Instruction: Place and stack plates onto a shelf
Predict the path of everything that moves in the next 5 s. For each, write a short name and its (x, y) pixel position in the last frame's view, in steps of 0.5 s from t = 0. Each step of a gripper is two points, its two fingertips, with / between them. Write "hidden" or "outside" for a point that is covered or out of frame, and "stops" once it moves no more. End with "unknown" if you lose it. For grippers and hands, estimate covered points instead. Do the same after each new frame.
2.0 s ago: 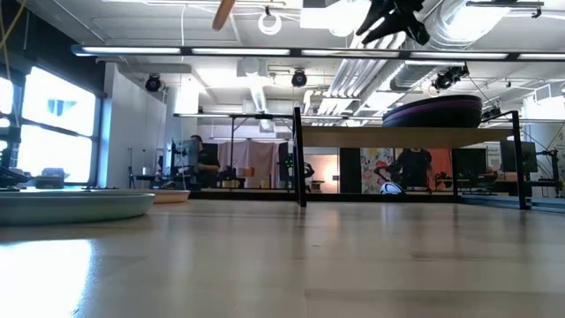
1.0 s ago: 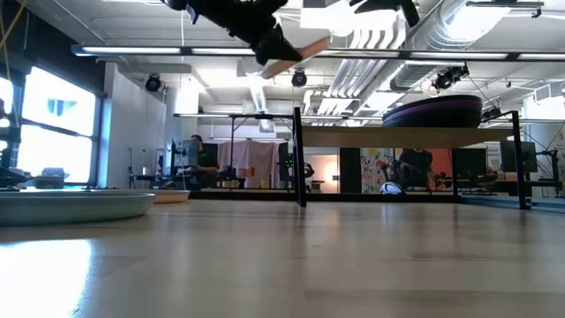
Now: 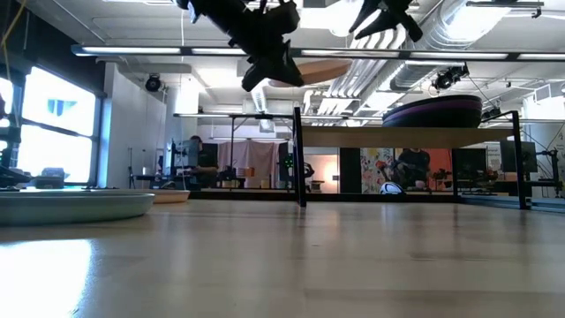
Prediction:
orange plate: (310, 73) (313, 71) (317, 67) (318, 66) (322, 67) (331, 77) (341, 91) (343, 105) (342, 114) stops
robot's left gripper: (303, 83)/(302, 83) (304, 81)/(304, 82) (305, 79)/(305, 79) (305, 79)/(305, 79) (308, 76)/(308, 81) (295, 63)/(298, 67) (290, 65)/(293, 69) stops
robot's right gripper: (350, 32)/(354, 37) (354, 49)/(359, 53) (353, 61)/(358, 64) (355, 63)/(355, 64) (356, 64)/(356, 64) (368, 76)/(368, 76) (378, 88)/(378, 88) (376, 103)/(376, 103) (376, 112)/(376, 112) stops

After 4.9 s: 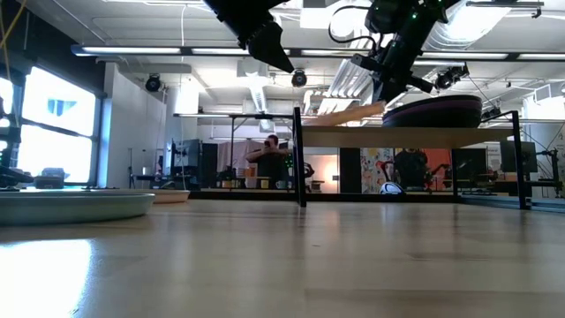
beige plate: (146, 196) (146, 196) (146, 196) (146, 196) (146, 196) (146, 196) (144, 196) (144, 190) (184, 151) (246, 92) (275, 71)
robot's left gripper: (289, 66)/(292, 70) (278, 77)/(281, 81) (215, 119)/(217, 123) (166, 165)/(170, 168) (147, 186)/(151, 189) (141, 193)/(145, 197) (141, 200)/(142, 202) (131, 198)/(131, 198) (161, 154)/(161, 154) (216, 98)/(216, 98) (237, 83)/(237, 83)
robot's right gripper: (373, 111)/(374, 111) (370, 108)/(376, 110) (358, 88)/(363, 92) (353, 82)/(357, 87) (353, 82)/(357, 87) (353, 82)/(358, 87) (353, 82)/(358, 87) (352, 81)/(357, 86) (333, 62)/(341, 71) (320, 40)/(326, 49) (325, 51)/(332, 60)

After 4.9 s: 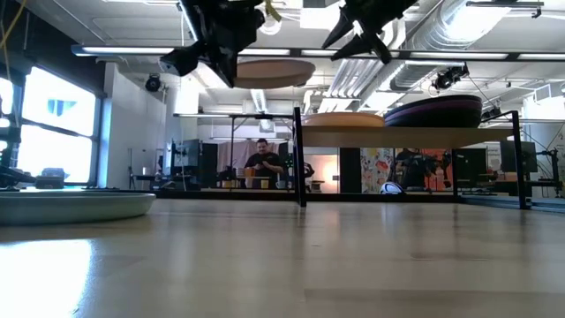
beige plate: (272, 73) (288, 64) (295, 62) (297, 60) (303, 60) (316, 79) (339, 101) (341, 105) (341, 109) (341, 115) (341, 119)
robot's left gripper: (234, 85)/(234, 85) (253, 75)/(253, 76) (260, 75)/(260, 76) (267, 75)/(265, 77) (271, 65)/(268, 73) (256, 58)/(255, 67) (245, 66)/(245, 74) stops
robot's right gripper: (323, 49)/(330, 58) (325, 51)/(332, 60) (330, 62)/(331, 63) (331, 63)/(331, 64) (335, 68)/(335, 68) (351, 84)/(351, 84) (374, 101)/(374, 101) (376, 106)/(376, 106) (375, 109)/(375, 109) (368, 105)/(375, 109) (357, 93)/(363, 98)

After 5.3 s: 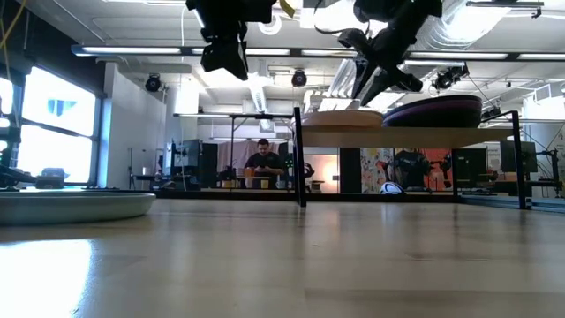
pale green plate: (58, 207) (58, 207) (58, 207) (58, 207) (58, 207) (58, 207) (58, 207) (60, 207) (68, 205) (147, 175) (214, 137)
robot's left gripper: (247, 71)/(247, 78) (246, 72)/(246, 80) (246, 72)/(246, 80) (202, 99)/(202, 103) (146, 139)/(143, 143) (122, 174)/(117, 178) (114, 193)/(109, 198) (104, 204)/(99, 208) (103, 199)/(103, 199) (164, 151)/(164, 151) (214, 101)/(215, 101)
robot's right gripper: (353, 100)/(360, 105) (364, 112)/(371, 116) (371, 116)/(379, 119) (357, 95)/(364, 99) (341, 58)/(347, 64) (348, 62)/(354, 67) (348, 62)/(354, 67) (348, 62)/(354, 67) (347, 62)/(354, 67) (345, 58)/(352, 64) (331, 50)/(341, 59)

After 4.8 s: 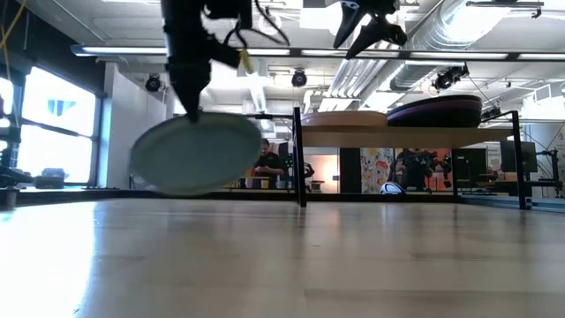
pale green plate: (196, 154) (235, 118) (261, 98) (273, 93) (277, 91) (285, 92) (309, 85) (332, 82) (341, 101) (343, 109) (344, 114)
robot's left gripper: (194, 122)/(194, 122) (229, 87)/(229, 87) (239, 82)/(239, 82) (247, 79)/(248, 79) (250, 78)/(251, 78) (254, 75)/(258, 74) (245, 58)/(249, 57) (238, 55)/(241, 54) (234, 57)/(237, 56) stops
robot's right gripper: (336, 50)/(346, 58) (318, 59)/(327, 67) (305, 70)/(315, 77) (311, 75)/(314, 77) (317, 79)/(317, 79) (319, 81)/(319, 81) (342, 77)/(342, 77) (364, 78)/(364, 78) (372, 101)/(372, 101) (372, 108)/(372, 108) (370, 107)/(375, 109)

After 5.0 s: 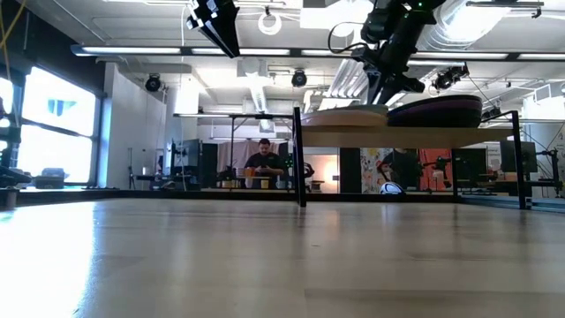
robot's left gripper: (234, 57)/(237, 57) (225, 61)/(228, 61) (225, 61)/(228, 61) (226, 61)/(229, 61) (226, 61)/(229, 61) (226, 61)/(229, 61) (199, 71)/(201, 70) (131, 112)/(127, 110) (14, 144)/outside outside outside
robot's right gripper: (369, 107)/(375, 109) (367, 102)/(373, 107) (361, 104)/(368, 107) (361, 117)/(368, 119) (358, 121)/(365, 123) (363, 125)/(371, 126) (357, 98)/(364, 101) (356, 65)/(362, 70) (360, 68)/(366, 72) (362, 69)/(367, 73) (365, 70)/(370, 74)

